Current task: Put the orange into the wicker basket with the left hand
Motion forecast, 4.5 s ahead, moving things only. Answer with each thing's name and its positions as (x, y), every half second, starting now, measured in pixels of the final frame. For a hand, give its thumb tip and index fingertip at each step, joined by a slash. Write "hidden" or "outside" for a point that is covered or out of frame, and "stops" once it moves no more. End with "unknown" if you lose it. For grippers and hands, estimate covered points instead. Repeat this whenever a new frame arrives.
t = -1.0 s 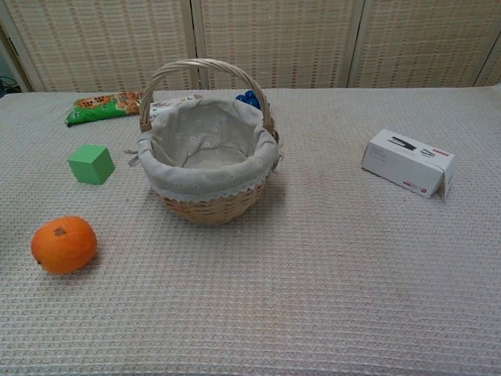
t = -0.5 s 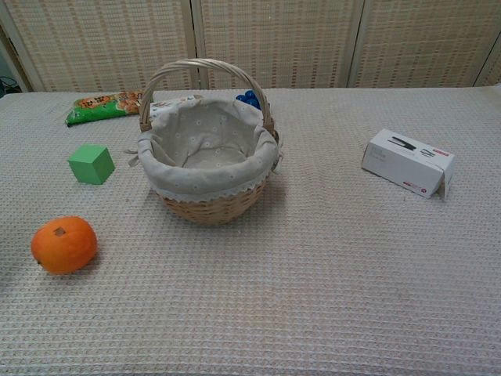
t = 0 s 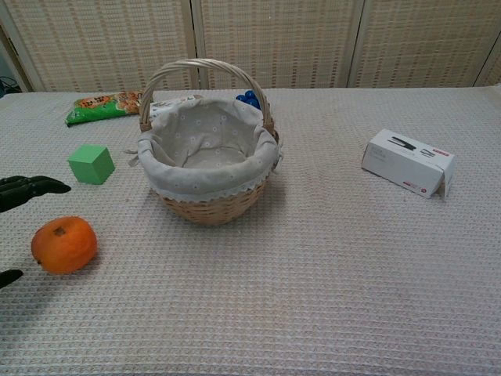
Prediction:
orange: (64, 244) (64, 244) (64, 245) (62, 239) (64, 190) (105, 105) (167, 99) (184, 109) (197, 156) (200, 165)
left robot hand: (21, 273)/(70, 189) (46, 279)/(89, 200) (64, 278)/(101, 206) (69, 270)/(98, 216) (74, 221)/(98, 170) (117, 140)/(140, 85) (181, 131)/(196, 78) (200, 139)/(210, 88) (204, 145)/(214, 71) (132, 150)/(156, 69)

